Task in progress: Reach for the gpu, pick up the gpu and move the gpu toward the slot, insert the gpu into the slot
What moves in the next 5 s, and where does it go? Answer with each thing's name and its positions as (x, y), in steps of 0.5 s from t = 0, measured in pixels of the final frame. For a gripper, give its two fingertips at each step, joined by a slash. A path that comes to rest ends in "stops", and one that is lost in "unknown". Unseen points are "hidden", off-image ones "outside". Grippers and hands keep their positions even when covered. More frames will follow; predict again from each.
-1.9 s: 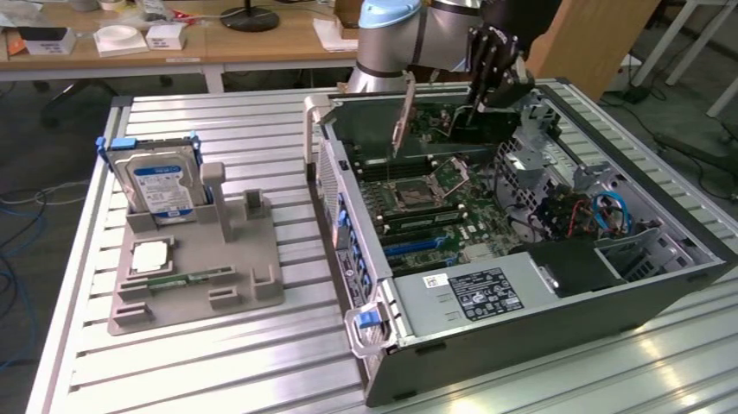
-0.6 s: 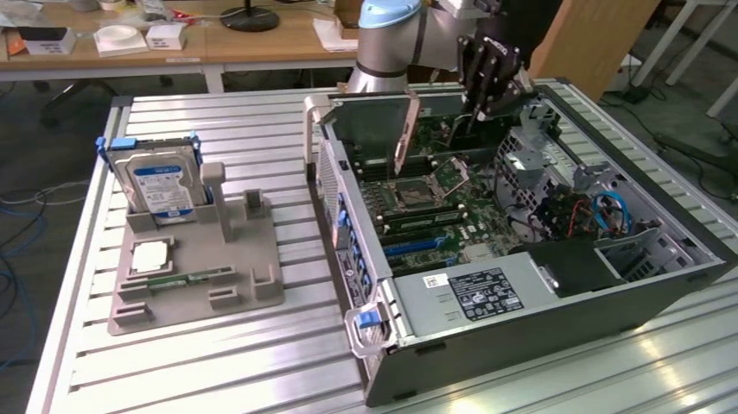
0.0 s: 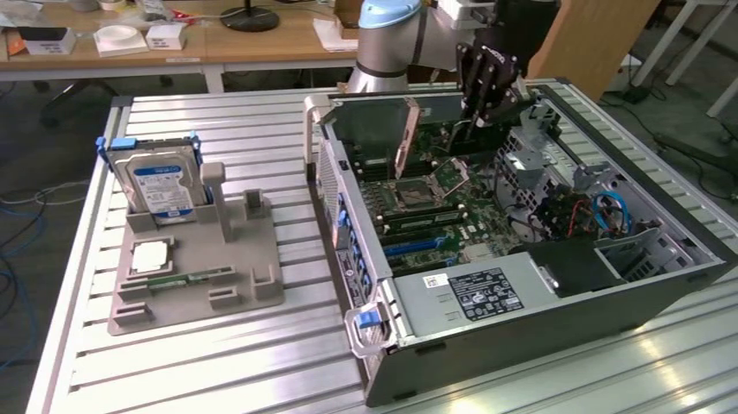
graphics card: (455, 138) (455, 142) (454, 146) (453, 149) (453, 154) (451, 159) (450, 164) (449, 168) (448, 173) (447, 177) (446, 183)
gripper: (465, 130)/(471, 138) (465, 134)/(471, 142) (465, 137)/(470, 145) (464, 142)/(469, 150) (464, 147)/(469, 155) (463, 152)/(468, 160) (462, 157)/(466, 165) (461, 161)/(465, 169) (461, 166)/(465, 174) (458, 170)/(463, 178) (456, 175)/(461, 183)

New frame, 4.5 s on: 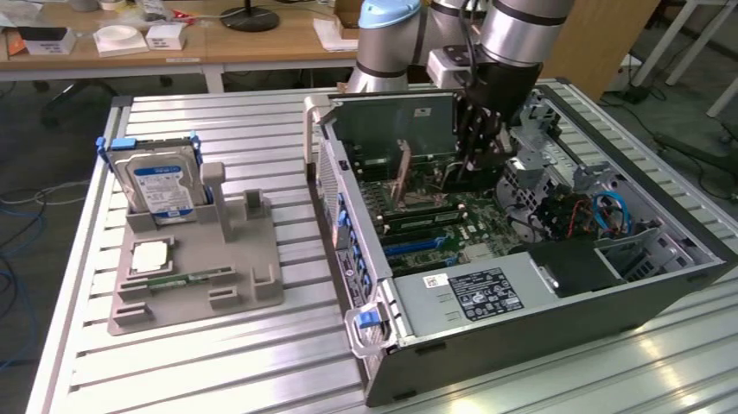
graphics card: (447, 177) (446, 183) (446, 189) (445, 194) (443, 198) (442, 202) (441, 206) (439, 209) (438, 212) stops
gripper: (458, 170)/(463, 178) (456, 175)/(461, 183) (458, 181)/(463, 189) (460, 187)/(465, 195) (461, 192)/(467, 201) (460, 195)/(465, 204) (453, 198)/(458, 207) (448, 201)/(453, 209) stops

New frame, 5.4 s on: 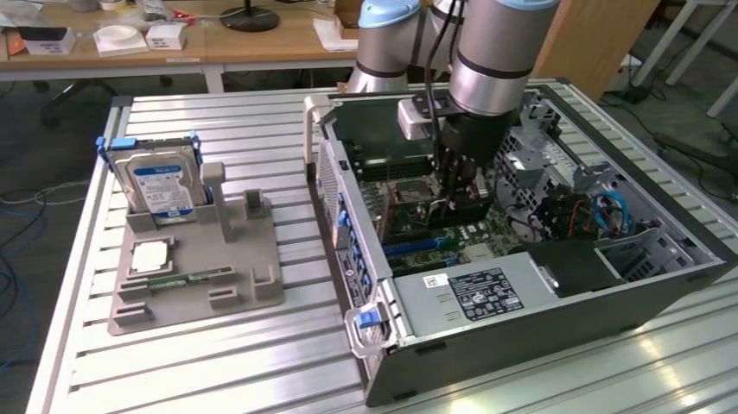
graphics card: (432, 217) (431, 219) (430, 220) (429, 221) (428, 222) (428, 224) (427, 225) (427, 227) (424, 228) (420, 229) (418, 231)
gripper: (444, 206)/(449, 215) (441, 207)/(445, 216) (442, 210)/(446, 218) (439, 211)/(443, 220) (438, 211)/(442, 220) (439, 213)/(443, 222) (436, 214)/(440, 223) (435, 217)/(439, 226) (432, 218)/(436, 227) (428, 220)/(432, 229) (426, 221)/(430, 230)

